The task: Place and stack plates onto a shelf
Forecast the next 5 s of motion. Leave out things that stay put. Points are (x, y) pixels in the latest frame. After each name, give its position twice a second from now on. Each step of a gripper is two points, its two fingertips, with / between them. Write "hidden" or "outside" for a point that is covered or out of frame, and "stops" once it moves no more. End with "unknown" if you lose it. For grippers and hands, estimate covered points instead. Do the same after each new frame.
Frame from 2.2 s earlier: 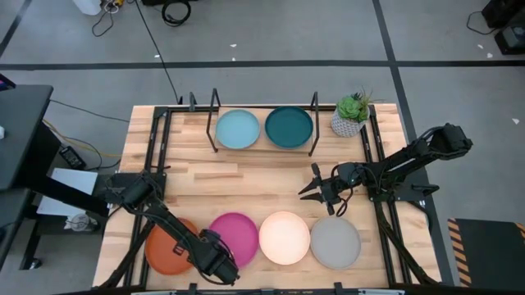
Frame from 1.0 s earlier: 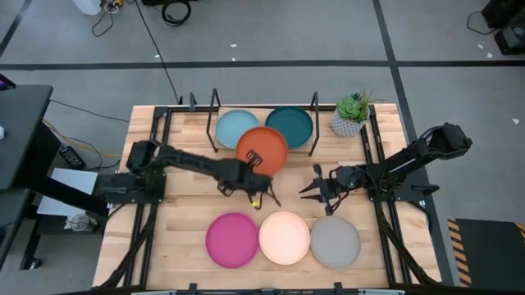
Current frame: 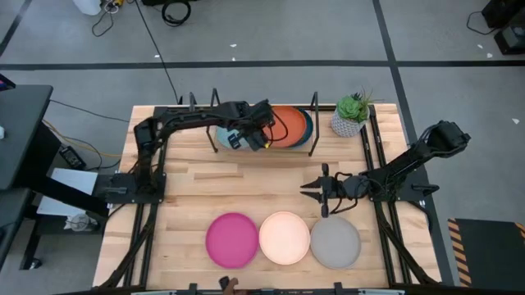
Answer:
robot's left gripper: (259, 137)/(259, 137) (265, 133)/(265, 133) (270, 132)/(266, 135) (261, 157)/(259, 161) (242, 205)/(242, 210) (233, 236)/(234, 242) (242, 265)/(244, 271) (245, 269)/(247, 274) (248, 261)/(248, 263) (251, 249)/(255, 259) (248, 250)/(250, 256)

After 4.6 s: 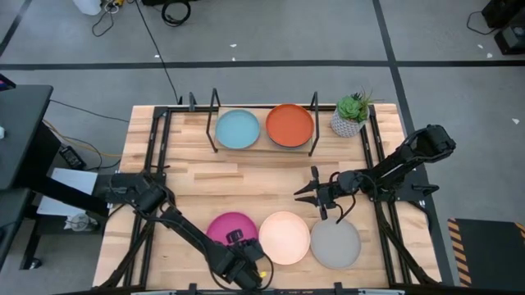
magenta plate: (232, 240) (233, 231) (245, 202) (263, 162) (275, 139) (281, 125) (288, 123) stops
robot's left gripper: (250, 250)/(254, 259) (247, 253)/(247, 255) (250, 228)/(250, 228) (262, 185)/(262, 185) (271, 156)/(270, 156) (271, 139)/(271, 140) (273, 134)/(271, 136) (273, 132)/(270, 137) (272, 122)/(271, 126) stops

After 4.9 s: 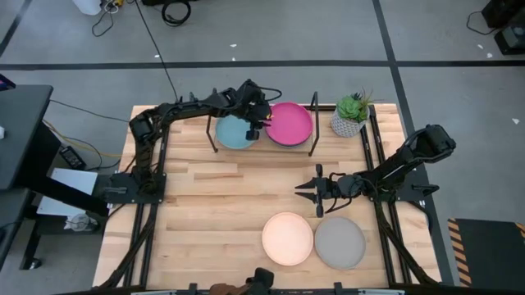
pale peach plate: (287, 238) (287, 238) (287, 238) (287, 238) (287, 238) (287, 238) (278, 223) (256, 184) (247, 159) (241, 138) (238, 129)
robot's left gripper: (271, 121)/(270, 126) (267, 123)/(266, 128) (264, 151)/(262, 155) (259, 205)/(257, 207) (265, 224)/(258, 230) (268, 238)/(261, 242) (263, 244)/(262, 244) (248, 214)/(248, 214) (246, 160)/(246, 161) (242, 146)/(242, 147) (242, 143)/(243, 147)

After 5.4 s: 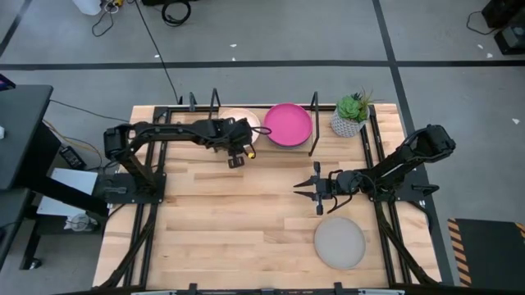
gray plate: (340, 243) (340, 243) (340, 243) (340, 243) (340, 243) (333, 240) (322, 235) (311, 230) (301, 223) (297, 223) (283, 212)
robot's left gripper: (240, 143)/(241, 147) (249, 153)/(250, 157) (254, 179)/(253, 183) (252, 182)/(251, 187) (249, 189)/(248, 193) (243, 193)/(241, 198) (252, 204)/(250, 209) (266, 214)/(264, 217) (276, 216)/(273, 218) (278, 219)/(274, 220) (275, 222)/(274, 223)
robot's right gripper: (294, 192)/(293, 187) (294, 193)/(294, 188) (292, 203)/(291, 198) (313, 220)/(312, 213) (329, 222)/(327, 214) (333, 221)/(332, 216) (332, 217)/(332, 217) (317, 210)/(317, 210) (307, 198)/(307, 198) (304, 198)/(304, 198) (303, 195)/(303, 194)

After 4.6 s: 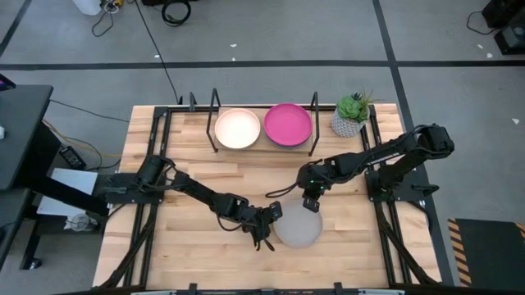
gray plate: (297, 223) (280, 210) (263, 196) (251, 185) (253, 167) (249, 139) (243, 127) (240, 127) stops
robot's left gripper: (277, 219)/(275, 220) (273, 223)/(273, 223) (258, 210)/(258, 211) (239, 208)/(239, 208) (243, 194)/(243, 195) (244, 158)/(244, 158) (241, 144)/(241, 144) (242, 140)/(242, 145) (245, 147)/(245, 151) (231, 154)/(230, 158) (215, 153)/(215, 156)
robot's right gripper: (303, 198)/(303, 198) (302, 191)/(303, 190) (308, 181)/(308, 180) (310, 188)/(310, 187) (306, 193)/(306, 191) (304, 193)/(304, 192) (305, 196)/(305, 195) (305, 196)/(305, 195) (309, 195)/(309, 195) (319, 186)/(319, 186) (325, 178)/(325, 177)

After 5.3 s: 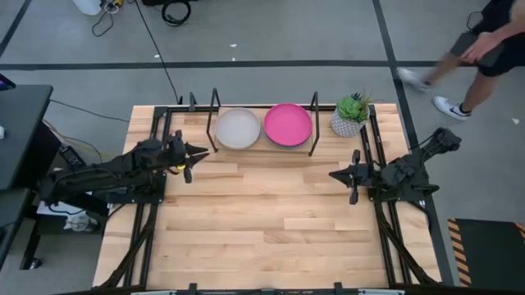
robot's left gripper: (209, 149)/(209, 152) (206, 155)/(207, 156) (207, 168)/(207, 168) (210, 181)/(210, 181) (208, 176)/(208, 176) stops

